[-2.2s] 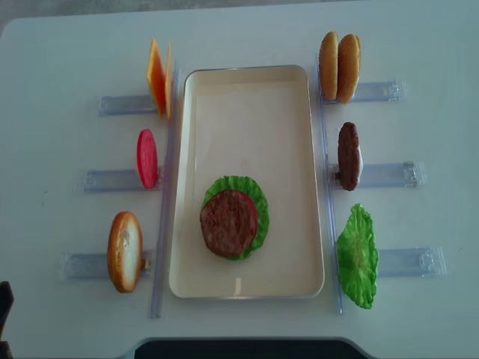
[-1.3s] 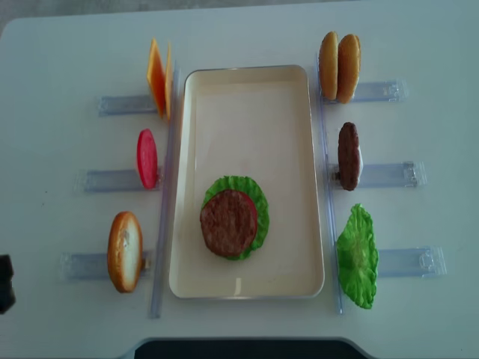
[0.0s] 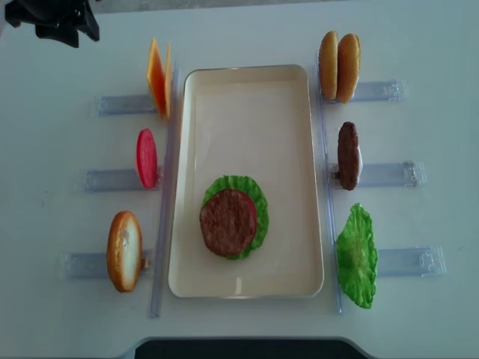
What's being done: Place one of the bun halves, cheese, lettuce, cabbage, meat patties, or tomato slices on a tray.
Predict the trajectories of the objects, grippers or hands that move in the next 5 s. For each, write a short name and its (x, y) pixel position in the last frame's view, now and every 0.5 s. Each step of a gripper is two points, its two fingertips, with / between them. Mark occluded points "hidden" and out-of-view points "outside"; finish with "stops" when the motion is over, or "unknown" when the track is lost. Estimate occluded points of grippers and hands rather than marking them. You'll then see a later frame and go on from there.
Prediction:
orange cheese slice: (168, 81) (168, 81) (168, 81) (168, 81) (168, 81) (168, 81) (168, 81) (167, 84) (165, 80) (151, 91) (133, 110)
black robot gripper: (97, 40)/(76, 47) (136, 42)/(115, 46) (178, 42)/(150, 46) (182, 57)/(155, 60) (185, 72)/(159, 74) (184, 83)/(162, 84) (178, 89)/(164, 89) (170, 94)/(163, 92) (164, 82)/(157, 80) (148, 93)/(141, 94) (127, 117)/(121, 122)

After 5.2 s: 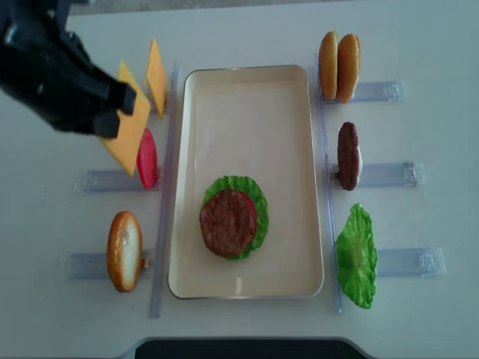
orange cheese slice: (124, 119) (159, 129) (194, 139) (229, 149) (234, 178) (228, 197) (219, 202) (224, 198) (224, 198) (222, 200) (219, 205)
black robot gripper: (117, 129)/(112, 135) (150, 141)/(144, 147) (182, 153)/(177, 159) (214, 165)/(210, 170) (218, 191)/(213, 195) (213, 211)/(208, 214) (205, 216)/(201, 219) (210, 211)/(206, 214) (211, 211)/(206, 214) (209, 212)/(204, 216) (210, 211)/(200, 221)

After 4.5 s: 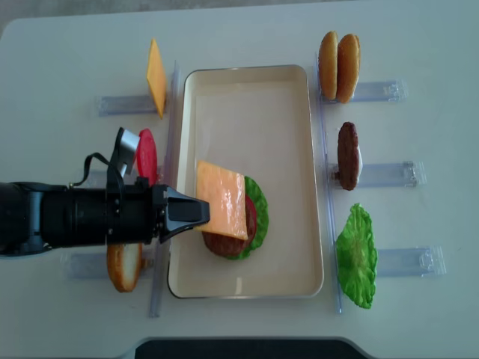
orange cheese slice: (222, 200) (219, 205) (216, 212) stops
black robot gripper: (209, 212)/(204, 216) (210, 211)/(200, 221) (213, 212)/(190, 229) (210, 208)/(184, 226) (206, 205)/(182, 223) (203, 203)/(181, 220) (202, 199)/(181, 217) (200, 196)/(180, 214) (197, 189)/(177, 205) (175, 173)/(152, 186) (116, 147)/(83, 151)

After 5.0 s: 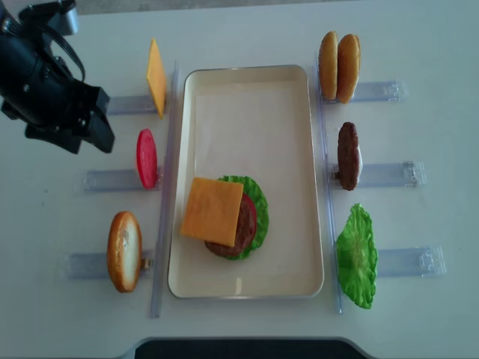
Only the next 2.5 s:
black robot gripper: (111, 145)/(78, 148) (52, 131)/(15, 134) (14, 191)/(0, 215) (9, 256)/(3, 301) (11, 281)/(7, 336) (7, 284)/(4, 347)

